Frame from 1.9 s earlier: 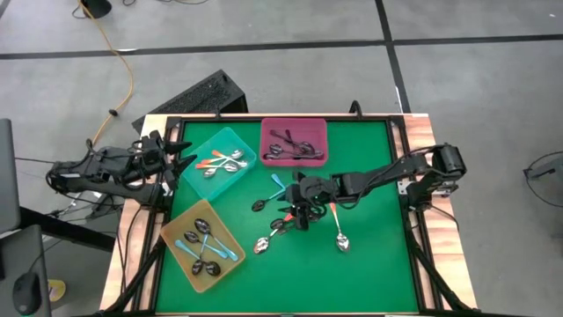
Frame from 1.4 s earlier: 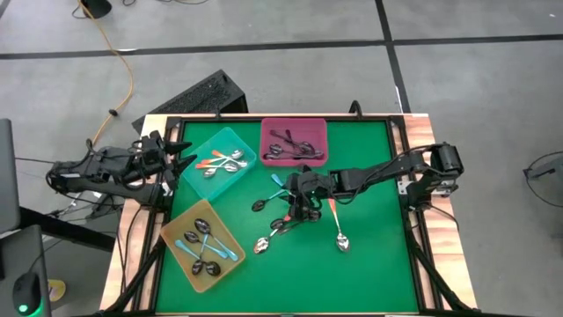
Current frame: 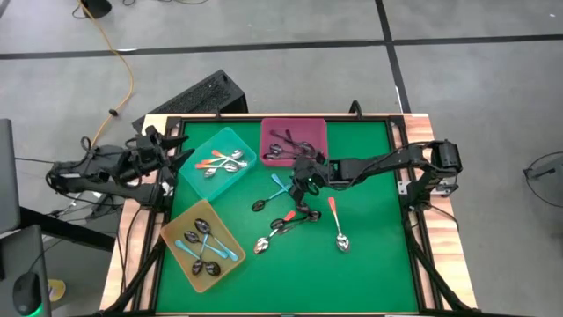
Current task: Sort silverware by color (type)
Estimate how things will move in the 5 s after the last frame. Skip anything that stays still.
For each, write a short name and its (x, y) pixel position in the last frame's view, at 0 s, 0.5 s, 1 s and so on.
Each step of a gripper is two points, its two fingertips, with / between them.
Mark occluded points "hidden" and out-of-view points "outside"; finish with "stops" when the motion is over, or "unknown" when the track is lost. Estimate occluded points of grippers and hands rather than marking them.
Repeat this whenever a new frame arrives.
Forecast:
orange-handled silver spoon: (339, 226) (339, 226) (339, 226) (339, 226) (339, 226) (339, 226) (339, 226) (339, 226) (342, 224) (338, 217) (324, 204)
robot's left gripper: (190, 138)/(195, 150) (191, 140)/(195, 153) (192, 140)/(197, 152) (190, 137)/(195, 149) (193, 142)/(197, 154) (195, 143)/(199, 155) (197, 147)/(200, 159) (197, 146)/(200, 158) (194, 141)/(199, 153) (194, 140)/(198, 151) (192, 137)/(196, 148)
robot's right gripper: (289, 178)/(294, 171) (294, 189)/(299, 183) (319, 198)/(326, 194) (333, 211)/(339, 207) (341, 222)/(349, 215) (333, 223)/(346, 217) (330, 222)/(342, 216) (330, 226)/(342, 219) (338, 221)/(342, 219) (337, 218)/(337, 218) (322, 202)/(322, 202)

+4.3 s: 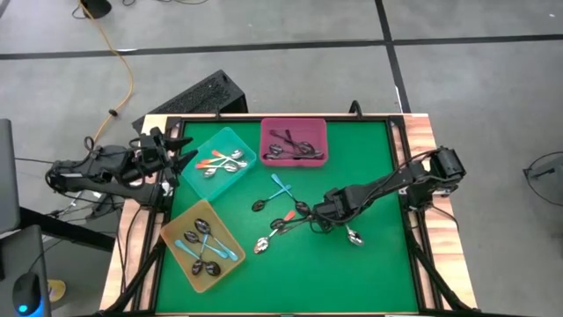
orange-handled silver spoon: (344, 223) (330, 210) (296, 183) (263, 155) (256, 150) (252, 154) (245, 149) (243, 134) (236, 141) (230, 149) (223, 156)
robot's left gripper: (194, 140)/(198, 151) (193, 139)/(197, 150) (192, 137)/(196, 148) (182, 128)/(186, 140) (181, 129)/(184, 141) (185, 131)/(188, 142) (187, 129)/(192, 139) (192, 135)/(198, 146) stops
robot's right gripper: (340, 220)/(340, 220) (329, 211)/(329, 211) (301, 183)/(301, 182) (255, 142)/(256, 141) (256, 144)/(256, 144) (251, 154)/(251, 154) (244, 150)/(244, 150) (243, 132)/(243, 132) (213, 137)/(213, 136) (214, 139)/(214, 139) (214, 155)/(214, 155)

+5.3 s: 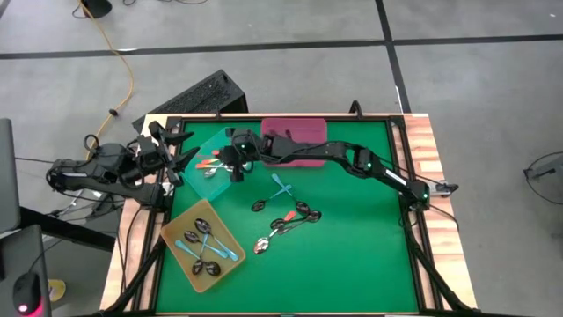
orange-handled silver spoon: (223, 160) (223, 158) (223, 156) (216, 170) (214, 173) stops
robot's left gripper: (194, 134)/(200, 147) (194, 134)/(200, 147) (196, 136)/(201, 149) (196, 136)/(201, 149) (196, 137)/(202, 149) (199, 143)/(204, 154) stops
robot's right gripper: (216, 156)/(215, 156) (217, 153)/(217, 153) (220, 151)/(220, 150) (219, 156)/(219, 152) (236, 169)/(236, 164) (271, 212)/(270, 207) (286, 213)/(286, 209) (285, 191)/(286, 187) (289, 196)/(292, 187) (284, 196)/(289, 187) (285, 197)/(289, 191)

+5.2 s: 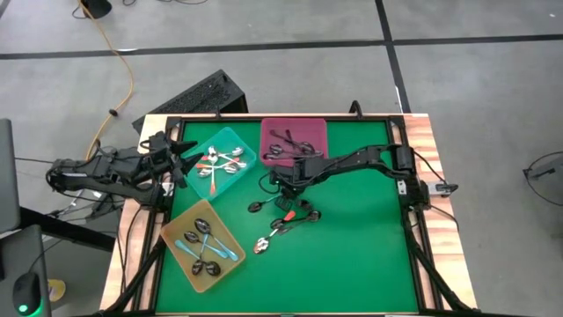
blue-handled dark spoon: (291, 195) (291, 193) (271, 186) (255, 191) (228, 208) (209, 220) (195, 227) (192, 224) (197, 224) (201, 228) (201, 228)
robot's left gripper: (198, 143)/(203, 153) (198, 143)/(203, 153) (196, 141)/(203, 151) (196, 137)/(201, 147) (194, 133)/(199, 143) (193, 132)/(198, 142) (192, 130)/(197, 140) (191, 129)/(196, 139) (190, 128)/(196, 137) (188, 126)/(194, 134) (187, 125)/(193, 133)
robot's right gripper: (286, 195)/(288, 193) (285, 190)/(285, 190) (266, 181)/(266, 181) (240, 193)/(240, 193) (225, 209)/(225, 209) (216, 220)/(216, 220) (193, 228)/(193, 228) (194, 223)/(194, 223) (197, 226)/(197, 226) stops

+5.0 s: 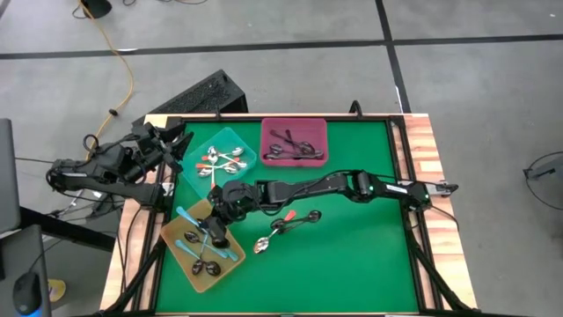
blue-handled dark spoon: (201, 228) (200, 235) (201, 236) (201, 247) stops
robot's right gripper: (199, 228)/(199, 228) (195, 232)/(195, 232) (196, 230)/(197, 230) (194, 227)/(195, 225) (228, 204)/(228, 200) (292, 202)/(292, 198) (301, 216)/(301, 211) (307, 225)/(306, 215) (308, 229)/(306, 218) (307, 224)/(307, 219) (307, 222)/(307, 221)

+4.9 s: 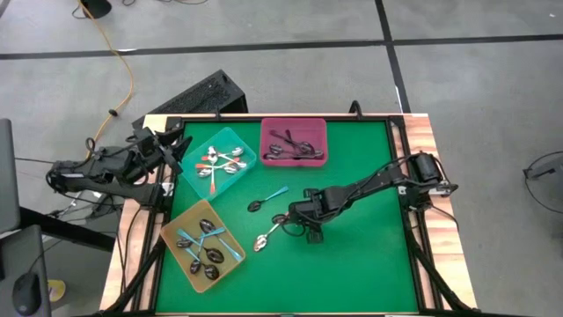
black spoon: (303, 217) hidden hidden (289, 178) (291, 146) (295, 143) (299, 139) stops
robot's right gripper: (307, 222)/(307, 221) (306, 220)/(306, 219) (303, 214)/(303, 214) (290, 181)/(290, 180) (289, 138)/(289, 138) (296, 129)/(296, 129) (297, 137)/(298, 137) (297, 136)/(299, 132) (288, 142)/(290, 138) (310, 154)/(310, 149) (331, 162)/(331, 157)

